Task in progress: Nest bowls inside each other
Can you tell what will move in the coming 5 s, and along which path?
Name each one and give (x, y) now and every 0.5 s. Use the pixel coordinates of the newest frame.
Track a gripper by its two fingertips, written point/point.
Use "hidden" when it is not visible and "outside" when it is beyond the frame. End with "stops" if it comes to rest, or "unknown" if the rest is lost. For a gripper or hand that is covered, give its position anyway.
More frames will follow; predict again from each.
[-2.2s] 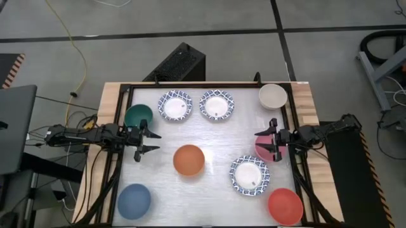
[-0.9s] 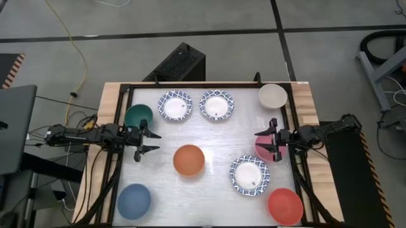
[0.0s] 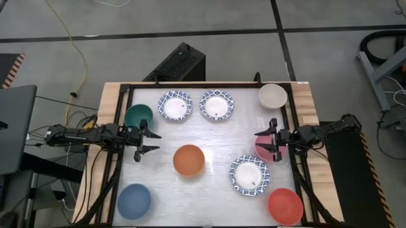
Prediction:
robot's left gripper: (161, 139)/(160, 147) (161, 139)/(160, 147) (161, 139)/(160, 147) (161, 139)/(160, 147) (161, 139)/(160, 147) (161, 131)/(161, 138) (161, 130)/(161, 137) (160, 129)/(160, 135) (154, 127)/(151, 134) (152, 117)/(152, 125) (157, 120)/(158, 128)
robot's right gripper: (255, 144)/(254, 135) (255, 144)/(254, 135) (255, 144)/(254, 135) (255, 144)/(254, 135) (255, 144)/(254, 135) (255, 144)/(254, 135) (256, 141)/(255, 133) (256, 142)/(254, 134) (259, 137)/(257, 129) (265, 121)/(266, 111) (254, 128)/(256, 119)

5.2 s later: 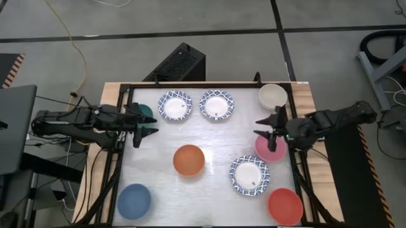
blue-patterned paper bowl: (249, 175) (249, 175) (249, 175) (248, 175) (247, 174) (244, 171) (228, 145) (220, 103) (208, 95) (195, 96) (182, 97)
robot's right gripper: (251, 134)/(253, 125) (241, 150)/(242, 141) (237, 161)/(237, 152) (242, 166)/(241, 155) (247, 165)/(246, 155) (245, 160)/(245, 159) (231, 135)/(231, 135) (229, 93)/(229, 93) (227, 94)/(227, 94) (214, 88)/(214, 88) (191, 94)/(191, 94)

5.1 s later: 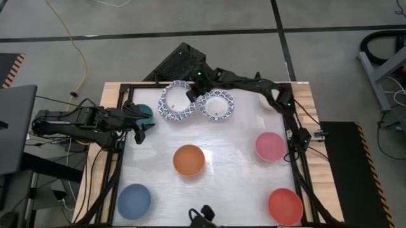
blue-patterned paper bowl: (179, 98) (175, 99) (176, 104) stops
blue-patterned paper bowl: (216, 105) (216, 105) (216, 105) (216, 105) (216, 105) (216, 105) (216, 105) (217, 103) (211, 98) (201, 93) (190, 89)
robot's left gripper: (152, 116)/(155, 124) (151, 116)/(154, 124) (151, 116)/(154, 124) (151, 117)/(154, 125) (152, 121)/(154, 130) (150, 127)/(151, 136) (151, 124)/(152, 133) stops
robot's right gripper: (188, 94)/(188, 94) (185, 97)/(186, 97) (183, 98)/(187, 95) (186, 89)/(190, 84) (214, 105)/(216, 97) (216, 123)/(217, 114) (213, 122)/(214, 114) (214, 120)/(215, 112) (215, 115)/(215, 115) (208, 108)/(208, 108) (190, 100)/(190, 100)

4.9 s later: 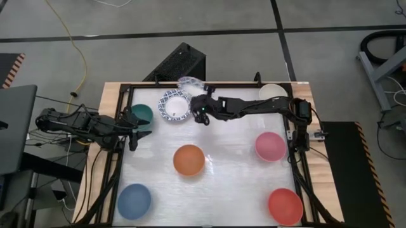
blue-patterned paper bowl: (193, 88) (179, 96) (178, 108) (178, 106) (178, 106) (178, 106) (178, 105) (179, 103) (179, 101) (181, 104) (181, 104)
robot's right gripper: (195, 99)/(195, 99) (184, 104)/(184, 104) (183, 111)/(183, 109) (184, 117)/(184, 111) (184, 124)/(183, 116) (185, 117)/(185, 110) (186, 116)/(186, 110) (186, 113)/(186, 112) (186, 113)/(186, 112) (186, 118)/(186, 111) (185, 121)/(185, 116)

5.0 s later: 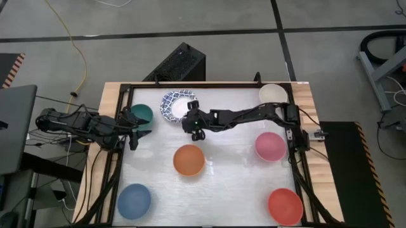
dark green bowl: (138, 117) (138, 117) (138, 117) (138, 117) (138, 117) (138, 117) (138, 117) (139, 117) (141, 117) (155, 111) (171, 104)
robot's left gripper: (150, 122)/(152, 131) (149, 123)/(151, 131) (149, 123)/(151, 131) (149, 122)/(152, 130) (146, 119)/(150, 126) (143, 126)/(147, 133) (142, 122)/(147, 129) (144, 124)/(149, 131) (151, 129)/(151, 129) (164, 127)/(164, 127) (176, 119)/(176, 119)
robot's right gripper: (185, 121)/(185, 116) (192, 113)/(192, 113) (193, 113)/(193, 113) (189, 112)/(189, 111) (189, 116)/(189, 115) (221, 128)/(222, 123) (231, 138)/(232, 132) (231, 142)/(232, 137) (237, 148)/(237, 142) (249, 149)/(251, 143) (252, 153)/(253, 147)

